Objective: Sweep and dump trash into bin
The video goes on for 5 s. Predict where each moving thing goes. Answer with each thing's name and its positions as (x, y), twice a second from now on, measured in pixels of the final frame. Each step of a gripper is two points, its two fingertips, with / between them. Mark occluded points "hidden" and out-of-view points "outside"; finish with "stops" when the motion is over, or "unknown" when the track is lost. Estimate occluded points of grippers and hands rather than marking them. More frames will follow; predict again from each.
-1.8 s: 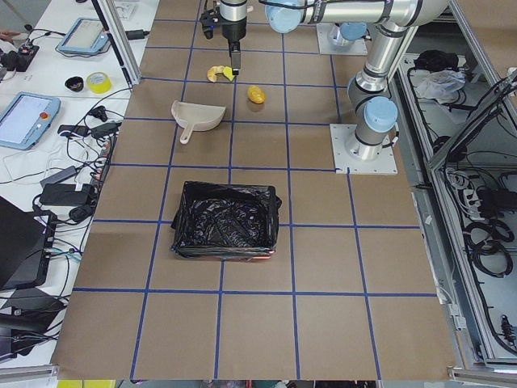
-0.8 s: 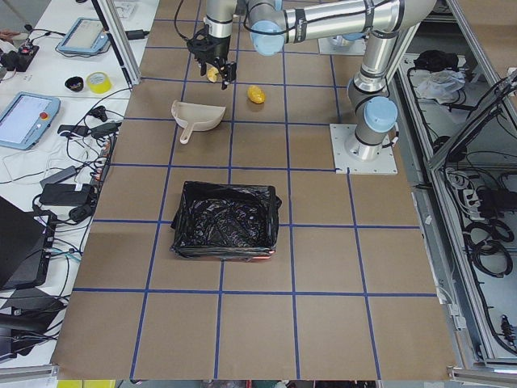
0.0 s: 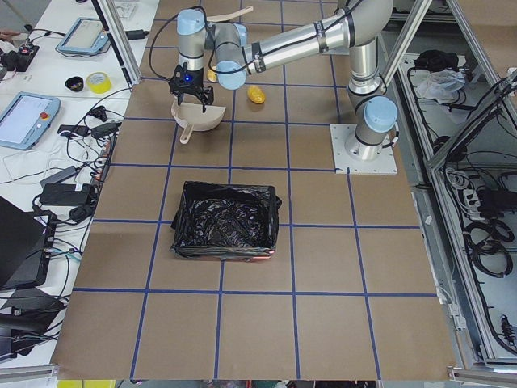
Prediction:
beige dustpan: (197, 118) (197, 118) (197, 118) (197, 117) (196, 114) (200, 107) (204, 101) (212, 99) stops
beige brush with black bristles: (225, 17) (225, 17) (225, 17) (225, 17) (225, 17) (225, 17) (225, 18) (225, 20) (226, 19) (229, 25) (234, 38)
left gripper: (204, 112)/(179, 106) (201, 123)/(178, 118) (198, 134)/(177, 130) (194, 137)/(178, 135) (188, 132)/(181, 130) (191, 121)/(183, 119) (194, 110)/(185, 108) (203, 108)/(195, 105) stops
right gripper: outside outside outside outside (251, 4)/(246, 0) (250, 10)/(246, 4) (250, 15)/(246, 8) (250, 15)/(246, 9) (250, 15)/(246, 8) (251, 23)/(248, 16) (253, 38)/(250, 31)

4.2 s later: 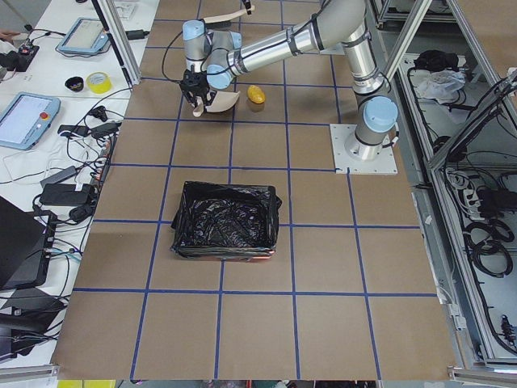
beige brush with black bristles: (226, 18) (231, 31) (233, 45) (230, 64) (228, 82) hidden hidden hidden (233, 78) hidden hidden
yellow-green sponge: hidden hidden hidden hidden (227, 88) (227, 88) (226, 88) (223, 89) (220, 89) (218, 93) (215, 97)
right gripper: (250, 15)/(246, 7) (252, 29)/(249, 22) (252, 45)/(249, 38) (248, 64)/(245, 57) (244, 83)/(242, 76) (241, 75)/(238, 68) (237, 59)/(235, 53) (243, 67)/(241, 60) (252, 76)/(248, 69) (260, 67)/(257, 60) (269, 57)/(266, 50)

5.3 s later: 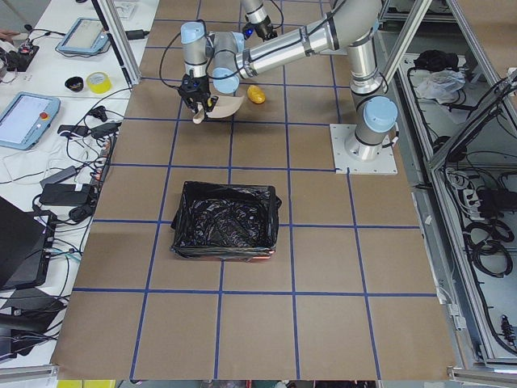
beige dustpan: (217, 105) (235, 110) (253, 115) (250, 113) (247, 111) (244, 108) (231, 113) (217, 117) (211, 141) (212, 185) (207, 209)
beige brush with black bristles: hidden hidden (257, 85) (253, 79) (249, 72) (246, 65) (236, 46) (225, 26) (220, 13) stops
pale curved croissant: (210, 101) (228, 107) (245, 112) (242, 110) (238, 108) (234, 106) (219, 109) (203, 113) (194, 137) (195, 175) hidden
yellow-green sponge: (213, 99) (233, 106) (251, 112) (248, 110) (245, 108) (243, 105) hidden hidden hidden hidden hidden
orange potato-shaped lump: (256, 95) (256, 95) (256, 96) (256, 98) (256, 100) (255, 102) (245, 106) (234, 110) (230, 134) (234, 179) (232, 201)
left gripper: (205, 115)/(196, 112) (230, 120)/(221, 118) (254, 125)/(245, 124) (250, 123)/(242, 122) (247, 121)/(238, 120) (244, 119)/(235, 118) (233, 128)/(224, 128) (222, 138)/(212, 138) (215, 168)/(204, 168) (210, 215)/(200, 214) (192, 229)/(185, 223)
right gripper: (275, 50)/(271, 44) (276, 68)/(273, 61) (277, 85)/(275, 78) (275, 78)/(273, 71) (272, 71)/(271, 64) (270, 64)/(268, 57) (259, 45)/(257, 38) (248, 25)/(246, 18) (243, 13)/(240, 5) stops

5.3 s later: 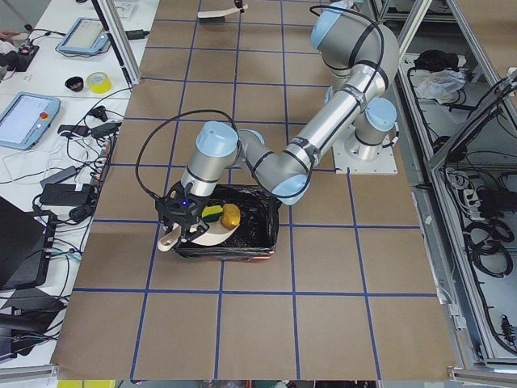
beige dustpan: (204, 226) (200, 219) (196, 207) (196, 180) (195, 157) (194, 136) (193, 117) (193, 119) (194, 121) stops
yellow-green sponge: (212, 213) (215, 228) (219, 237) (223, 234) stops
orange potato-shaped lump: (231, 216) (241, 210) (247, 205) stops
left gripper: (180, 238)/(174, 229) (174, 218)/(170, 206) (170, 198)/(167, 185) (172, 177)/(167, 165) (175, 161)/(170, 151) (181, 147)/(173, 141) (186, 134)/(177, 132) (187, 137)/(178, 135) (187, 140)/(179, 138) stops

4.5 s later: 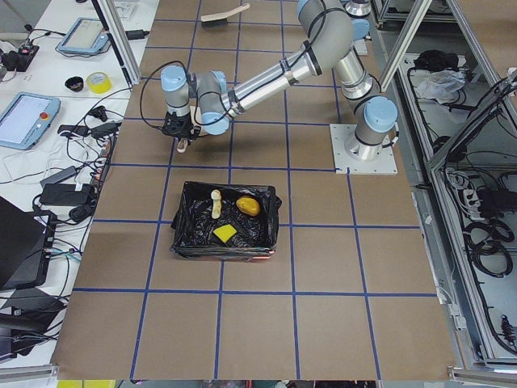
left gripper: (188, 143)/(179, 141) (189, 144)/(180, 141) (189, 143)/(180, 141) (189, 139)/(178, 137) (189, 132)/(176, 128) (190, 124)/(174, 120) (202, 108)/(188, 98) (215, 92)/(204, 76) (225, 82)/(218, 62) (237, 76)/(234, 59) (243, 73)/(243, 57)

